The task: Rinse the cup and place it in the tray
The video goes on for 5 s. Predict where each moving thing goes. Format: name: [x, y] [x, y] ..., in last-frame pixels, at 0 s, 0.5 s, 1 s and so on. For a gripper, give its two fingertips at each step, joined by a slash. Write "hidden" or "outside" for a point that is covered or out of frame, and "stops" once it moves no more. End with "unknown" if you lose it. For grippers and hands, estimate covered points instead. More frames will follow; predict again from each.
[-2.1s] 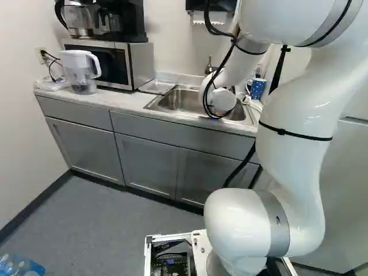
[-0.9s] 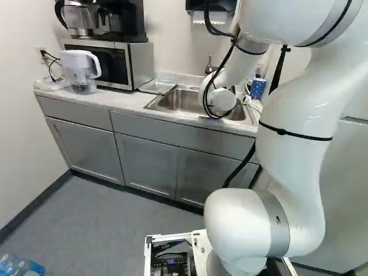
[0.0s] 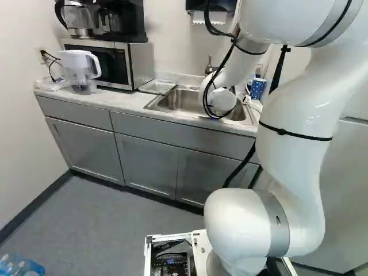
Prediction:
robot gripper: [205, 89]/[220, 90] [205, 89]/[220, 90] [205, 89]/[220, 90] [205, 89]/[220, 90] [204, 88]/[220, 90] [200, 88]/[216, 89] [194, 86]/[209, 88] [187, 81]/[202, 82] [180, 75]/[196, 77] [175, 73]/[190, 75] [170, 72]/[186, 74]

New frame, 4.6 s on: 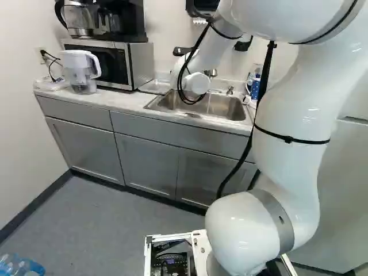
robot gripper: [174, 72]/[189, 74] [170, 72]/[186, 74] [171, 70]/[184, 76] [172, 68]/[182, 78] [173, 67]/[179, 79] [175, 66]/[177, 80] [177, 67]/[175, 80] [178, 67]/[173, 80] [179, 67]/[170, 79] stops

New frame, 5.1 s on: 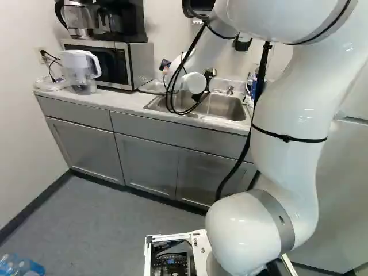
robot gripper: [179, 68]/[169, 78] [179, 67]/[171, 79] [178, 67]/[173, 80] [177, 67]/[175, 80] [175, 67]/[177, 80] [174, 67]/[180, 79] [172, 68]/[182, 78] [171, 70]/[184, 76] [170, 72]/[185, 74] [168, 72]/[183, 74] [163, 72]/[178, 73]

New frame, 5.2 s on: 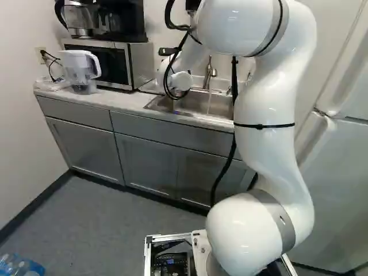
robot gripper: [161, 72]/[176, 73] [158, 72]/[171, 74] [156, 75]/[169, 76] [156, 76]/[169, 77] [154, 76]/[171, 77] [151, 76]/[174, 78] [151, 75]/[174, 76] [151, 71]/[175, 72] [153, 68]/[177, 69] [156, 64]/[180, 65] [159, 60]/[183, 61]

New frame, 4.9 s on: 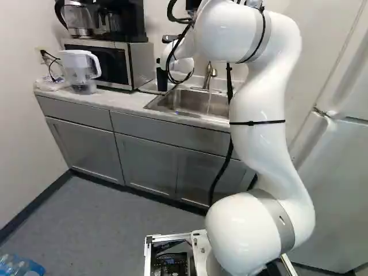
robot gripper: [158, 60]/[182, 62] [162, 57]/[186, 59] [167, 54]/[191, 56] [172, 50]/[196, 52] [177, 47]/[202, 49] [183, 46]/[207, 47] [186, 46]/[210, 48] [187, 48]/[211, 50] [187, 51]/[211, 53] [187, 53]/[212, 55] [187, 54]/[213, 56]

